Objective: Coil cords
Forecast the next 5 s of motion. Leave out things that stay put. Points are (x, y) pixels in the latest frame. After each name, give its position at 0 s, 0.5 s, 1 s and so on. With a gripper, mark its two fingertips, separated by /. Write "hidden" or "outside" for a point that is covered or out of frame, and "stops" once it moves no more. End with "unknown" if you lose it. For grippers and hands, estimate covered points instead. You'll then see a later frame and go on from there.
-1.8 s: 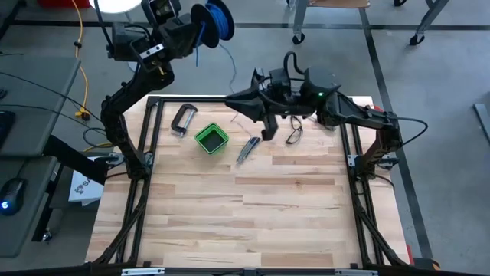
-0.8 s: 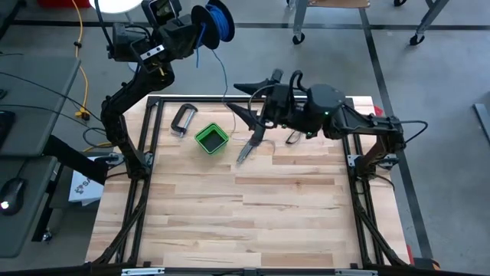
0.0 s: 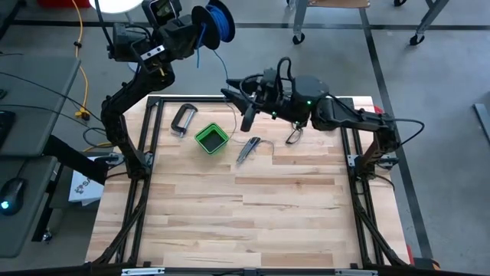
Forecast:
black spool wound with blue cord: (214, 24) (213, 7) (226, 29) (239, 64) (242, 66) (243, 50) (243, 34) (245, 75) (246, 115) (253, 132) (252, 105)
thin blue cord: (228, 90) (240, 84) (264, 84) (280, 91) (281, 93) (279, 93) (278, 92) (275, 98) (272, 105) (258, 122) (249, 128)
robot's left gripper: (199, 27)/(199, 27) (192, 11)/(192, 11) (222, 25)/(222, 25) (225, 56)/(225, 56) (232, 49)/(232, 49) (240, 36)/(240, 36) (232, 35)/(232, 35) (221, 79)/(221, 79) (229, 118)/(229, 118) (242, 127)/(242, 127) (240, 105)/(240, 105)
robot's right gripper: (223, 88)/(227, 80) (231, 92)/(232, 92) (264, 94)/(264, 94) (283, 86)/(283, 86) (278, 91)/(278, 91) (260, 102)/(260, 102) (278, 100)/(278, 100) (281, 99)/(281, 99) (280, 89)/(280, 89) (261, 99)/(261, 99) (248, 110)/(248, 110)

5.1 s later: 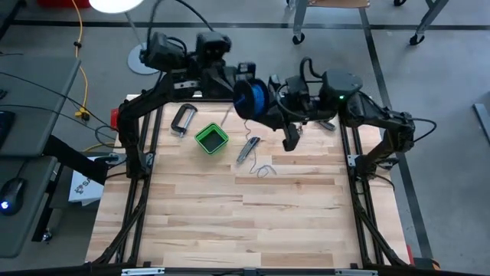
black spool wound with blue cord: (251, 99) (247, 75) (236, 59) (226, 46) (217, 41) (218, 42) (218, 42) (218, 42) (218, 42) (220, 41) (222, 35)
thin blue cord: (247, 129) (247, 123) (230, 112) (217, 103) (220, 100) (221, 99) (223, 98) (221, 98) (220, 98) (220, 98) (238, 98)
robot's left gripper: (237, 97)/(237, 97) (227, 69)/(227, 69) (216, 50)/(216, 50) (209, 48)/(209, 48) (203, 45)/(203, 45) (204, 46)/(204, 46) (204, 46)/(204, 46) (204, 46)/(204, 46) (204, 46)/(204, 46) (206, 46)/(205, 46) (200, 29)/(200, 29)
robot's right gripper: (244, 113)/(244, 113) (240, 118)/(240, 118) (237, 116)/(236, 108) (235, 110)/(236, 99) (230, 107)/(233, 96) (215, 119)/(218, 107) (215, 121)/(219, 107) (220, 109)/(227, 95) (218, 107)/(222, 96) (215, 108)/(218, 99) (229, 114)/(229, 114)

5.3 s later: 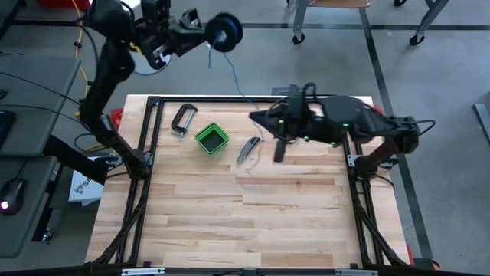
black spool wound with blue cord: (224, 32) (226, 88) (247, 117) (256, 136) (261, 139) (258, 128) (255, 120) (243, 119) (235, 100) (232, 72) (228, 52)
thin blue cord: (248, 98) (270, 105) (276, 119) (271, 120) (268, 118) (267, 112) (265, 108) (258, 114) (251, 114) (236, 106) (231, 98)
robot's left gripper: (211, 34)/(211, 34) (214, 84)/(214, 84) (236, 111)/(236, 111) (239, 133)/(239, 133) (252, 134)/(252, 134) (243, 111)/(243, 111) (243, 111)/(243, 111) (231, 115)/(231, 115) (216, 98)/(216, 98) (218, 74)/(218, 74) (206, 49)/(206, 49)
robot's right gripper: (249, 115)/(249, 115) (270, 105)/(270, 105) (268, 102)/(268, 102) (267, 91)/(267, 91) (256, 100)/(256, 100) (260, 92)/(260, 92) (258, 83)/(258, 83) (245, 90)/(245, 90) (235, 87)/(235, 87) (221, 95)/(221, 95) (224, 98)/(224, 98)

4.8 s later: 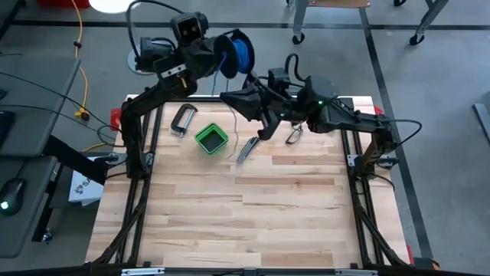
black spool wound with blue cord: (234, 54) (217, 48) (220, 45) (220, 42) (220, 41) (220, 50) (219, 61) (223, 72) (229, 82) (230, 79) (213, 27)
thin blue cord: (228, 100) (238, 94) (221, 89) (227, 90) (232, 93) (243, 94) (255, 94) (263, 94) (268, 96) (269, 96) (254, 91)
robot's left gripper: (216, 56)/(216, 56) (200, 47)/(200, 48) (206, 49)/(206, 49) (206, 47)/(206, 47) (205, 47)/(205, 47) (202, 35)/(202, 35) (206, 56)/(206, 56) (216, 87)/(216, 87) (232, 105)/(232, 105) (224, 81)/(223, 81) (206, 26)/(206, 26)
robot's right gripper: (219, 99)/(219, 99) (233, 97)/(233, 97) (228, 102)/(230, 92) (224, 104)/(228, 93) (226, 104)/(228, 99) (232, 107)/(232, 106) (252, 106)/(252, 106) (262, 96)/(262, 96) (262, 96)/(262, 96) (272, 93)/(272, 93) (257, 111)/(257, 111)

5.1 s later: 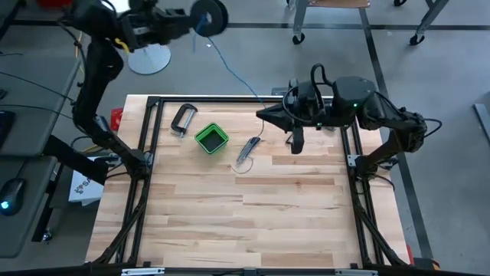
black spool wound with blue cord: (209, 16) (191, 25) (198, 61) (210, 97) (237, 125) (255, 128) (254, 89) (247, 55) (224, 40) (214, 29) (212, 26)
thin blue cord: (251, 90) (245, 94) (257, 100) (266, 105) (265, 110) (256, 121) (248, 113) (242, 104) (239, 94) (222, 86) (221, 80)
robot's left gripper: (197, 19)/(197, 19) (178, 23)/(177, 23) (181, 61)/(181, 61) (199, 91)/(199, 91) (232, 121)/(232, 121) (246, 120)/(246, 120) (243, 98)/(243, 98) (235, 51)/(234, 51) (205, 36)/(205, 36) (196, 33)/(196, 33) (197, 28)/(197, 28)
robot's right gripper: (257, 114)/(257, 114) (257, 120)/(257, 120) (260, 119)/(260, 119) (267, 106)/(267, 106) (265, 97)/(265, 97) (255, 108)/(255, 108) (246, 102)/(246, 102) (232, 112)/(232, 112) (237, 106)/(237, 106) (228, 107)/(229, 94) (216, 110)/(219, 97)

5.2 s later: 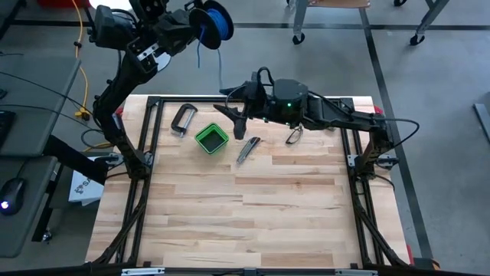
black spool wound with blue cord: (211, 25) (211, 23) (212, 25) (212, 25) (212, 23) (210, 11) (210, 27) (213, 60) (220, 78) (218, 57) (214, 59)
thin blue cord: (220, 78) (224, 80) (220, 80) (220, 81) (219, 81) (220, 81) (237, 84) (250, 90) (214, 99) (212, 89) (220, 89)
robot's left gripper: (197, 29)/(197, 29) (197, 28)/(197, 28) (198, 28)/(197, 28) (198, 29)/(198, 30) (198, 30)/(198, 30) (197, 25)/(197, 25) (199, 17)/(199, 17) (203, 55)/(203, 55) (212, 81)/(212, 81) (202, 52)/(202, 52) (199, 62)/(199, 62)
robot's right gripper: (215, 105)/(220, 92) (223, 107)/(223, 106) (220, 108)/(224, 98) (221, 105)/(226, 94) (219, 111)/(223, 100) (221, 108)/(221, 108) (248, 120)/(248, 120) (275, 110)/(275, 110) (282, 102)/(282, 102) (260, 98)/(262, 94) (225, 110)/(232, 95)

